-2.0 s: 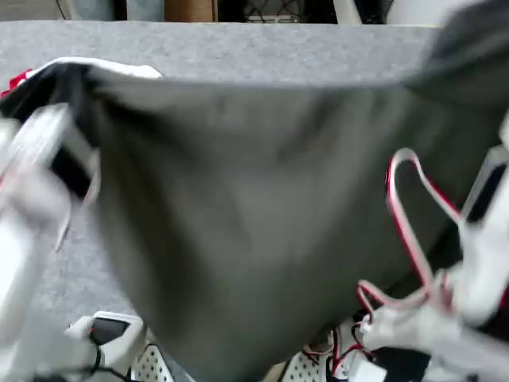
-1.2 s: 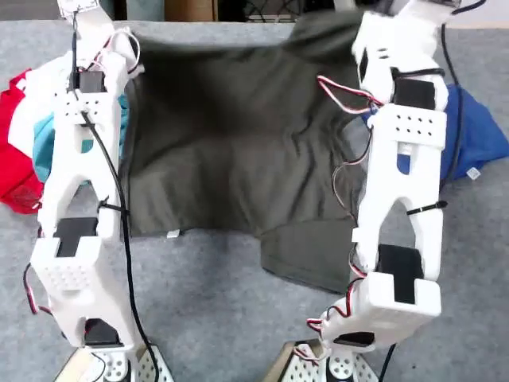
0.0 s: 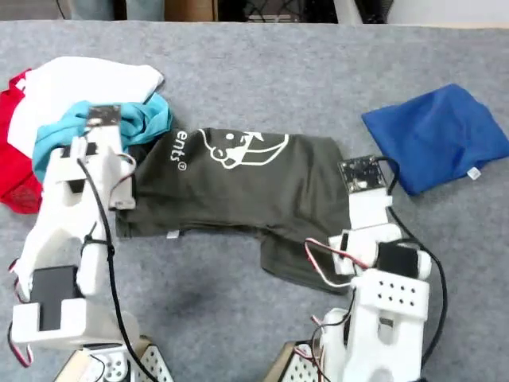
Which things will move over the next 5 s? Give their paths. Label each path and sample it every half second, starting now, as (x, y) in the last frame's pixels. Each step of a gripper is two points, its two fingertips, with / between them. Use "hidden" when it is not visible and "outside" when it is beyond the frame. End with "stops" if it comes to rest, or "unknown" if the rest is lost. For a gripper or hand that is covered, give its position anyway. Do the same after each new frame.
dark green printed T-shirt: (243, 195) (243, 195) (243, 195) (243, 195) (241, 194) (239, 193) (238, 192) (237, 191) (230, 188) stops
teal T-shirt: (97, 139) (97, 139) (97, 139) (94, 138) (72, 122) (59, 120) (49, 121) (38, 122) (32, 119) (24, 118) (11, 118)
red T-shirt: (28, 147) (28, 147) (28, 147) (28, 147) (25, 149) (22, 156) (20, 165) (18, 174) (16, 177) (13, 179) (10, 180)
left gripper: (118, 205)/(131, 202) (113, 183)/(132, 181) (108, 160)/(133, 159) (113, 143)/(131, 138) (75, 123)/(91, 117) (84, 130)/(100, 125) (103, 144)/(121, 140) (123, 158)/(142, 154) (68, 135)/(84, 128) (31, 135)/(44, 126) (1, 153)/(9, 145)
right gripper: (338, 267)/(352, 267) (320, 251)/(336, 250) (302, 235)/(320, 234) (296, 253)/(310, 251) (318, 244)/(333, 244) (324, 221)/(338, 221) (326, 193)/(339, 194) (328, 166)/(340, 167) (327, 153)/(340, 155) (326, 148)/(341, 151) (314, 201)/(330, 205)

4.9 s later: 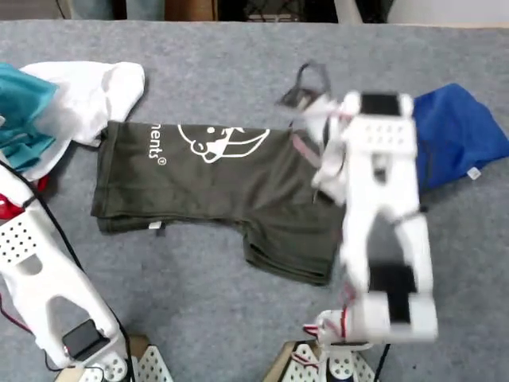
dark green printed T-shirt: (227, 188) (227, 187) (226, 186) (223, 182) (220, 177) (217, 172) (216, 171) (216, 169) (217, 169) (220, 169) (231, 169)
teal T-shirt: (10, 117) (17, 121) (25, 126) (27, 128) (28, 130) (29, 132) stops
left gripper: (0, 150)/(8, 142) (3, 166)/(14, 157) (6, 181)/(21, 172) (21, 183)/(38, 175) (40, 182)/(58, 175) (58, 180)/(78, 175) (96, 182)/(119, 178) (95, 176)/(114, 172) (92, 169)/(111, 165) (108, 172)/(119, 170) (147, 165)/(155, 164)
right gripper: (318, 195)/(334, 201) (298, 224)/(313, 223) (278, 253)/(292, 246) (278, 227)/(291, 220) (283, 187)/(295, 182) (288, 147)/(298, 144) (294, 163)/(305, 160) (295, 162)/(305, 159) (295, 162)/(305, 159) (295, 162)/(305, 159) (327, 146)/(338, 145)

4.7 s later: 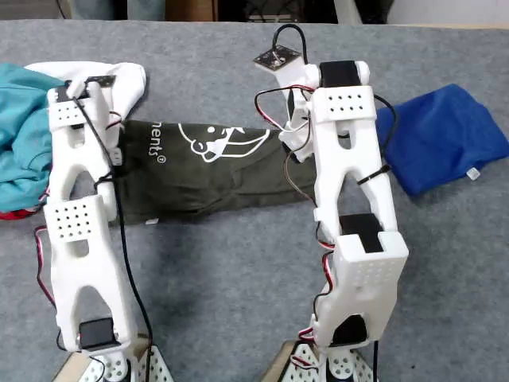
dark green printed T-shirt: (221, 169) (238, 169) (254, 169) (280, 165) (282, 164) (282, 163) (282, 163) (283, 163) (285, 164) (288, 167) (289, 168)
left gripper: (114, 174)/(122, 172) (170, 159)/(178, 159) (226, 145)/(234, 146) (310, 158)/(318, 160) (232, 131)/(257, 133) (122, 111)/(146, 107) (149, 164)/(173, 157) (167, 168)/(193, 162) (196, 158)/(217, 156) (207, 147)/(225, 147) (186, 139)/(204, 137)
right gripper: (295, 162)/(305, 159) (348, 135)/(359, 135) (402, 107)/(414, 111) (433, 115)/(445, 119) (378, 116)/(391, 118) (288, 135)/(303, 134) (289, 168)/(303, 167) (340, 187)/(355, 188) (342, 191)/(356, 193) (342, 169)/(359, 171) (331, 165)/(357, 168)

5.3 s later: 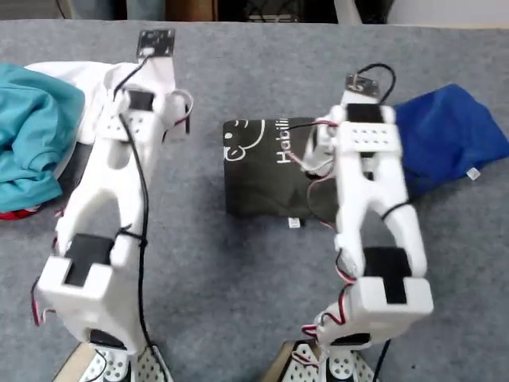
dark green printed T-shirt: (289, 168) (289, 168) (292, 169) (373, 128) (431, 126) (442, 132) (443, 137) (444, 142) stops
teal T-shirt: (29, 135) (29, 135) (29, 135) (29, 135) (29, 135) (55, 142) (88, 150) (121, 158) (166, 179) (214, 203) (232, 207)
left gripper: (170, 137)/(188, 134) (161, 208)/(177, 206) (161, 208)/(177, 206) (161, 208)/(177, 206) (161, 208)/(177, 206) (149, 188)/(163, 186) (134, 162)/(146, 160) (118, 136)/(128, 135) (97, 168)/(115, 162) (73, 214)/(102, 203) (64, 234)/(97, 223)
right gripper: (310, 175)/(344, 178) (291, 178)/(320, 180) (305, 182)/(315, 182) (376, 140)/(385, 142) (450, 140)/(460, 144) (454, 133)/(465, 138) (439, 121)/(453, 126) (424, 110)/(441, 115) (349, 151)/(370, 151) (259, 205)/(285, 198) (216, 194)/(236, 185)

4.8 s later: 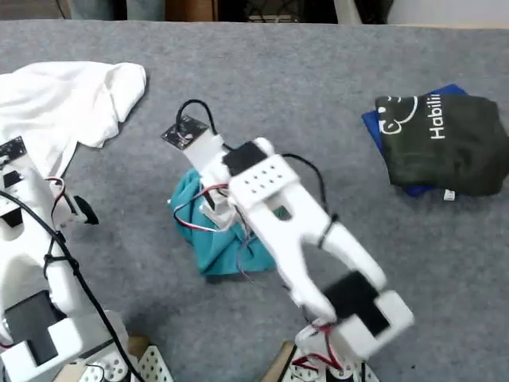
teal T-shirt: (233, 213) (230, 198) (253, 180) (268, 177) (272, 177) (272, 176) (263, 166) (219, 148) (160, 162) (160, 157) (158, 152)
left gripper: (64, 234)/(97, 223) (64, 234)/(96, 223) (64, 234)/(96, 223) (118, 224)/(155, 222) (192, 229)/(222, 231) (246, 235)/(264, 238) (200, 207)/(208, 208) (119, 129)/(128, 127) (51, 144)/(58, 139) (40, 165)/(47, 160) (33, 173)/(40, 168)
right gripper: (216, 221)/(243, 208) (215, 153)/(227, 149) (294, 120)/(303, 120) (336, 122)/(348, 124) (388, 117)/(402, 121) (432, 109)/(449, 115) (423, 107)/(439, 112) (378, 106)/(396, 111) (258, 153)/(278, 147) (249, 146)/(265, 141) (284, 112)/(301, 111)

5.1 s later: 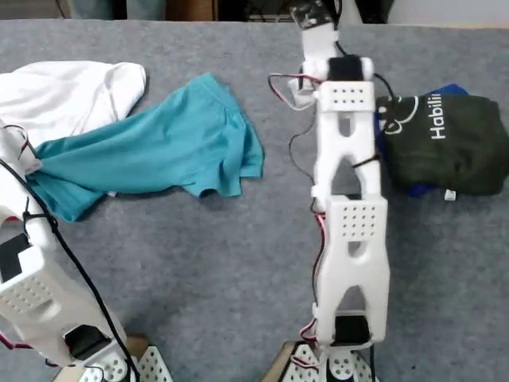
teal T-shirt: (155, 151) (155, 151) (155, 151) (155, 151) (155, 151) (155, 151) (152, 147) (178, 124) (207, 127) (215, 147) (217, 147)
left gripper: (30, 172)/(37, 167) (32, 176)/(38, 171) (32, 176)/(38, 171) (32, 176)/(38, 171) (32, 176)/(38, 171) (32, 176)/(38, 171) (32, 167)/(41, 161) (48, 147)/(67, 133) (65, 147)/(94, 131) (147, 173)/(176, 163) (235, 190)/(257, 186)
right gripper: (296, 105)/(315, 105) (232, 166)/(252, 159) (210, 189)/(227, 183) (206, 189)/(223, 183) (202, 189)/(218, 184) (207, 188)/(218, 184) (212, 152)/(221, 149) (244, 64)/(253, 62) (257, 37)/(267, 35) (283, 85)/(292, 85) (324, 101)/(332, 104)

